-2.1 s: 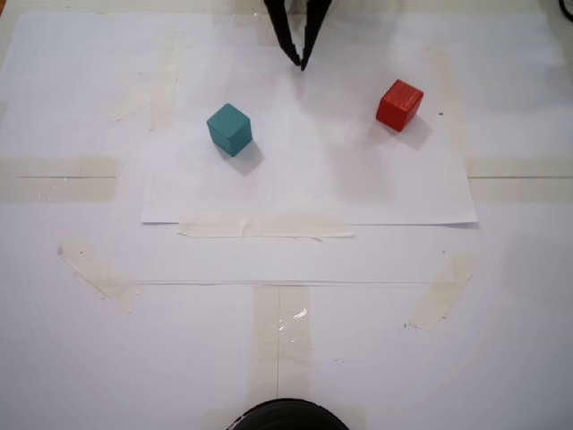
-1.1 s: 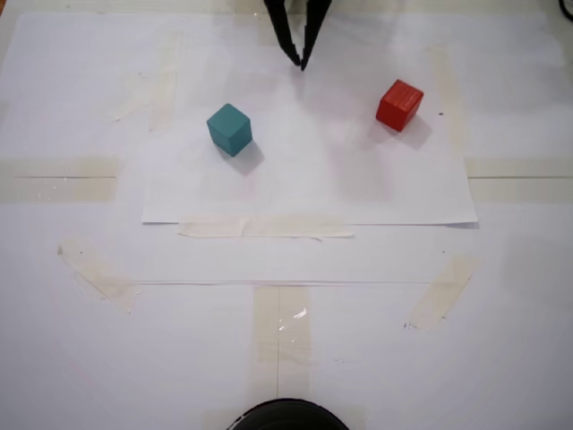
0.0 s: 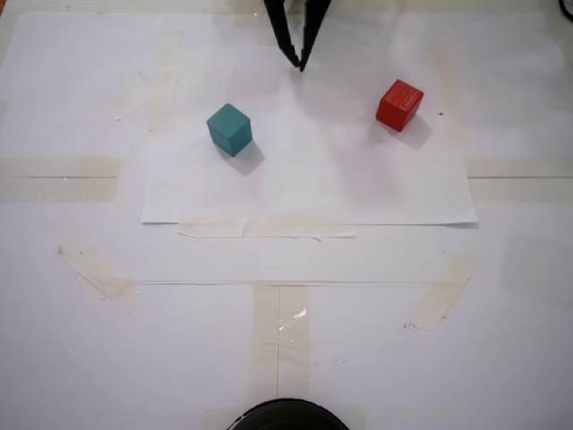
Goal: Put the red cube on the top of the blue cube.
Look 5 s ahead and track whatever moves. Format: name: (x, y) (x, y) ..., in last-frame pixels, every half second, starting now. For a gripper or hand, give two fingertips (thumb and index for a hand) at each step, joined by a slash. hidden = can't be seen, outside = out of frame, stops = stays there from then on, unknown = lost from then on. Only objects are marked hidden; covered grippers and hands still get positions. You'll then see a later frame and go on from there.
black robot gripper: (297, 66)/(302, 71) (296, 30)/(302, 36) (348, 19)/(352, 23) (399, 7)/(403, 10) (425, 19)/(428, 20) (423, 36)/(426, 35) (427, 68)/(430, 64) (410, 89)/(416, 81) (393, 102)/(410, 82) (374, 106)/(415, 62) (375, 113)/(415, 71)

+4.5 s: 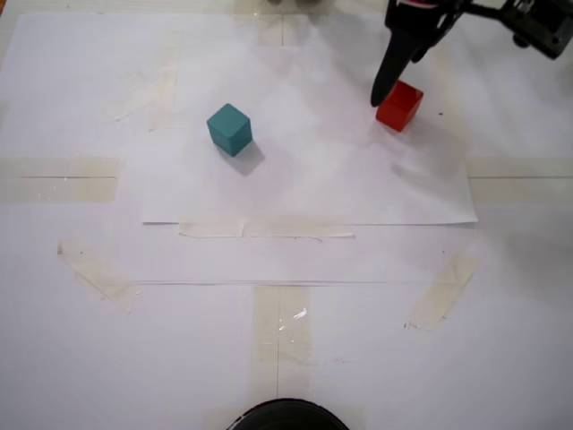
red cube: (399, 106) (399, 106) (399, 106) (400, 105) (403, 102) (406, 99) (393, 87) (355, 63) (314, 44) (271, 59) (247, 83)
black robot gripper: (374, 106)/(415, 62) (375, 113)/(415, 71) (375, 121)/(415, 80) (377, 126)/(415, 87) (382, 123)/(416, 86) (387, 119)/(417, 85) (374, 107)/(404, 76) (337, 83)/(369, 52) (296, 64)/(329, 34) (253, 80)/(286, 50) (229, 104)/(262, 75)

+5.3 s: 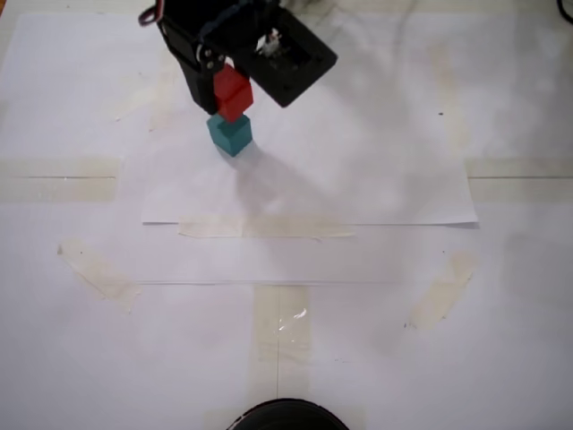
red cube: (230, 93) (226, 102) (224, 107) (223, 109) stops
black robot gripper: (211, 114)/(245, 85) (209, 123)/(243, 95) (205, 129)/(242, 100) (200, 134)/(242, 101) (194, 139)/(242, 103) (187, 118)/(249, 80) (178, 91)/(258, 52) outside outside outside outside

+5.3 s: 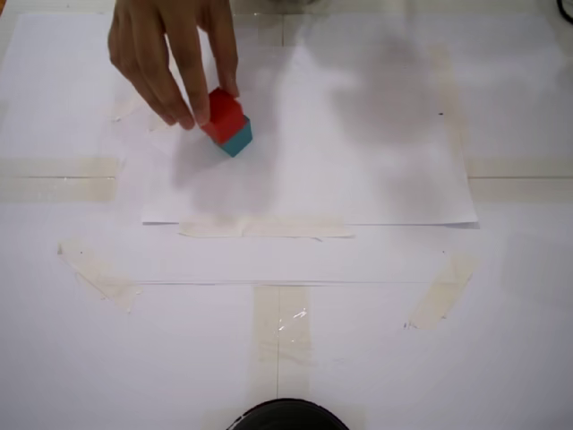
red cube: (221, 116) (174, 149) (235, 130) stops
blue cube: (229, 130) (229, 130) (276, 113) (329, 89) stops
black robot gripper: outside outside outside outside outside outside outside outside (248, 51)/(278, 45) (210, 96)/(272, 81) (198, 125)/(267, 105)
human hand: (234, 95)/(203, 123) (189, 130)/(165, 142) (244, 107)/(228, 124) (257, 104)/(232, 125) outside outside outside outside outside outside outside

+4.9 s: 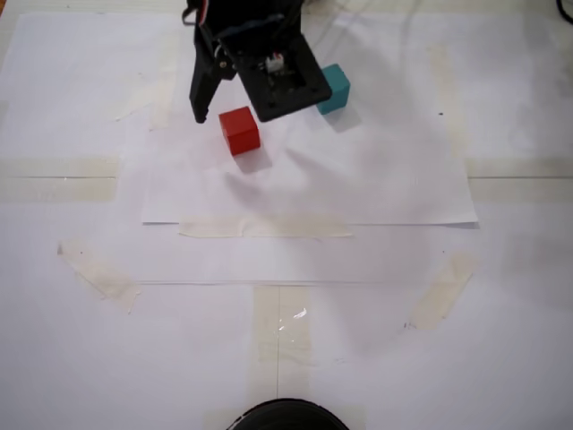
red cube: (239, 131) (239, 131) (239, 131) (241, 130) (246, 128) (251, 127) (262, 103) (284, 67) (316, 32) (325, 38) (327, 44)
black robot gripper: (201, 123)/(269, 102) (195, 134)/(263, 115) (198, 143)/(265, 123) (209, 144)/(267, 124) (224, 142)/(268, 124) (231, 139)/(269, 124) (243, 116)/(281, 102) (264, 82)/(304, 67) (293, 47)/(335, 31) (303, 55)/(342, 38) (306, 60)/(345, 44)

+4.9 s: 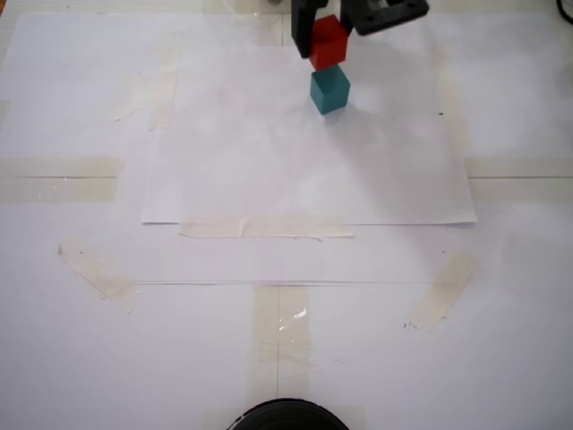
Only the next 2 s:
red cube: (327, 42) (330, 53) (333, 64) stops
black robot gripper: (305, 58)/(345, 42) (308, 68)/(348, 53) (312, 78)/(351, 64) (299, 82)/(352, 65) (288, 84)/(356, 70)

